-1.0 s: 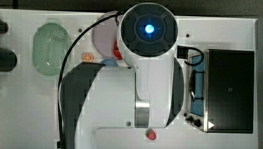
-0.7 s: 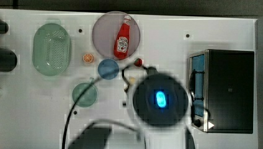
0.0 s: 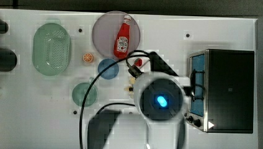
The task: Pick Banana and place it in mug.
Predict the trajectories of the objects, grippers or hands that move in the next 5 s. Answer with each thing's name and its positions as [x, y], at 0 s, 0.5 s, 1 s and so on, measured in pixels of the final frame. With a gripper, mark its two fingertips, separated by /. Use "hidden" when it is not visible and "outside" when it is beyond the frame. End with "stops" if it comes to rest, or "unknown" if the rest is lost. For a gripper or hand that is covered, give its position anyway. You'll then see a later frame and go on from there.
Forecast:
peeled yellow banana: [132, 87] [132, 87] hidden hidden hidden hidden [137, 84] hidden [70, 93] [74, 96] hidden
gripper: [155, 93]/[138, 75] [146, 100]/[132, 89] [144, 97]/[130, 88] [143, 98]/[132, 91] [135, 91]/[129, 88] [140, 91]/[132, 87] [147, 97]/[137, 92] [126, 95]/[116, 89] [74, 105]/[65, 98] [74, 107]/[68, 101] [87, 107]/[77, 94]

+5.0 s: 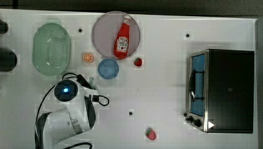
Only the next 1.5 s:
gripper: [86, 107]/[76, 94] [84, 99]/[72, 84] [101, 92]/[87, 68] [171, 91]/[157, 61]

